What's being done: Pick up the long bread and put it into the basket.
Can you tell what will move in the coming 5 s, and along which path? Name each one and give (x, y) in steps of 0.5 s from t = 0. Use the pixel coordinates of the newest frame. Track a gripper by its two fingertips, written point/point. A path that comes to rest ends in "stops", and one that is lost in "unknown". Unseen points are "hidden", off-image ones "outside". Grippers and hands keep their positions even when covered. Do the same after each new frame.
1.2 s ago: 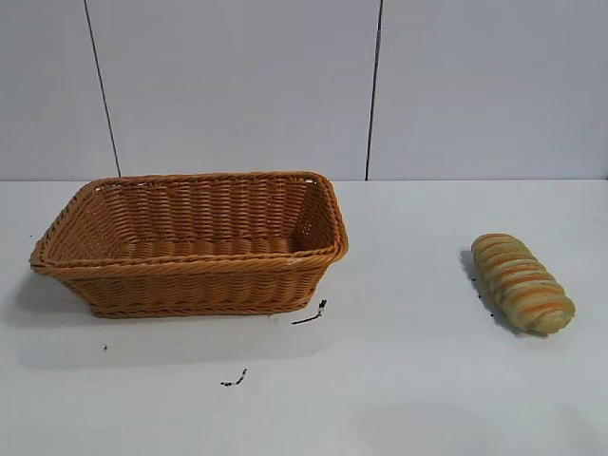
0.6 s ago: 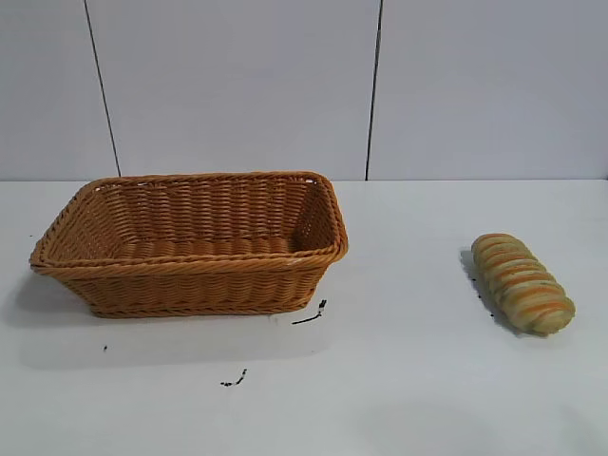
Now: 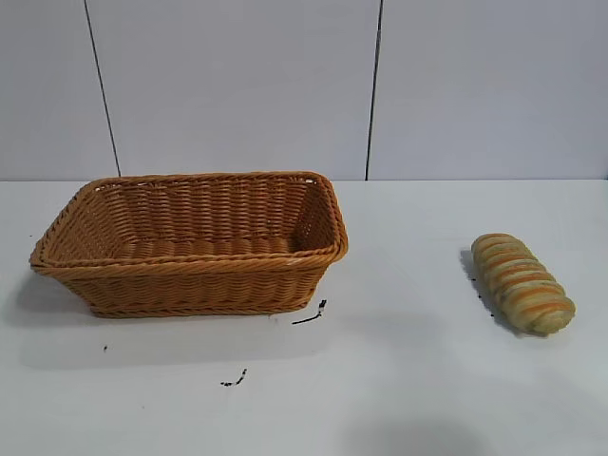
long striped bread: (522, 282) (522, 282) (522, 282) (522, 282) (523, 282) (524, 283) (525, 283) (513, 193) (459, 134) (317, 157) (216, 175)
black robot gripper: outside outside outside (508, 259)/(603, 255) (507, 268)/(585, 262) (505, 277)/(565, 271) (504, 286)/(546, 279) (490, 199)/(531, 190) (436, 141)/(476, 130) (297, 164)/(333, 151) (201, 184)/(231, 168)

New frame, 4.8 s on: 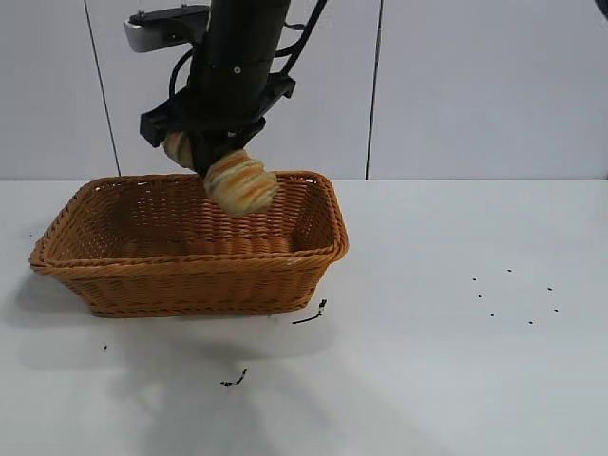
long striped bread: (220, 173) (207, 181) (206, 218) (199, 233) (192, 239) (186, 245) (181, 249) stops
black robot gripper: (203, 180)/(236, 165) (198, 194)/(223, 176) (189, 230)/(227, 202) (214, 221)/(274, 186) (300, 178)/(366, 155) (387, 135)/(459, 124) (439, 109)/(515, 105) outside outside outside outside

